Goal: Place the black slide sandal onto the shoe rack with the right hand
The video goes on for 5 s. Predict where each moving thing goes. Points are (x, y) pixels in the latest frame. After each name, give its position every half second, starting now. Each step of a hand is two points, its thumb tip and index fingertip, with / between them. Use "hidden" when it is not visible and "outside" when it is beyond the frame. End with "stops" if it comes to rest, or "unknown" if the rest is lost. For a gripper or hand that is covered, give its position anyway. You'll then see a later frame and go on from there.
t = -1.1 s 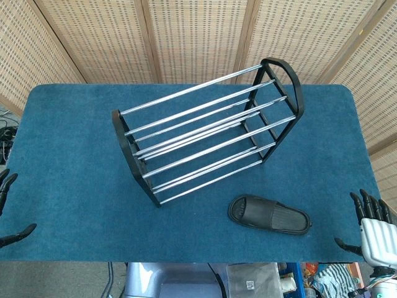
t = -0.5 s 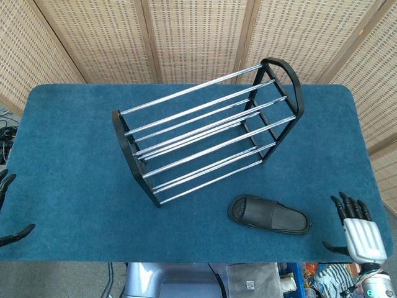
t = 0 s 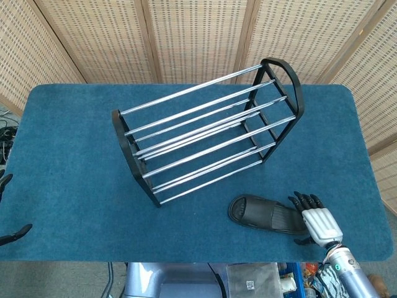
black slide sandal: (269, 214) (270, 214) (269, 214) (264, 212) (256, 201) (247, 185) (231, 170) (228, 156) (232, 150) stops
left robot hand: (32, 225)/(12, 174) (31, 223)/(11, 173) (31, 223)/(12, 173) (32, 223)/(12, 173) (32, 223)/(12, 173) (32, 223)/(11, 173) (30, 221)/(10, 171) (30, 220)/(10, 169) stops
right robot hand: (294, 240)/(288, 197) (289, 238)/(284, 198) (287, 235)/(283, 200) (283, 234)/(279, 202) (275, 223)/(273, 192) (264, 208)/(266, 177) (246, 195)/(252, 166) (239, 185)/(250, 159) (239, 180)/(254, 156) (238, 178)/(256, 154) (238, 179)/(259, 152)

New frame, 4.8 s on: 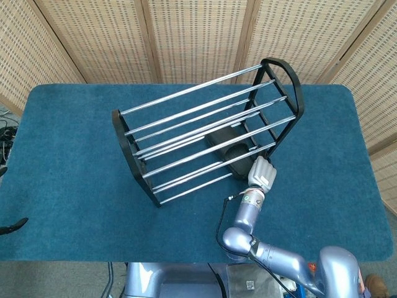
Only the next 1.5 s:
left robot hand: (28, 219)/(7, 167) (28, 219)/(8, 168) (30, 220)/(11, 169) (35, 220)/(17, 169)
right robot hand: (238, 178)/(257, 153) (238, 181)/(261, 152) (240, 190)/(261, 155) (249, 202)/(261, 165)

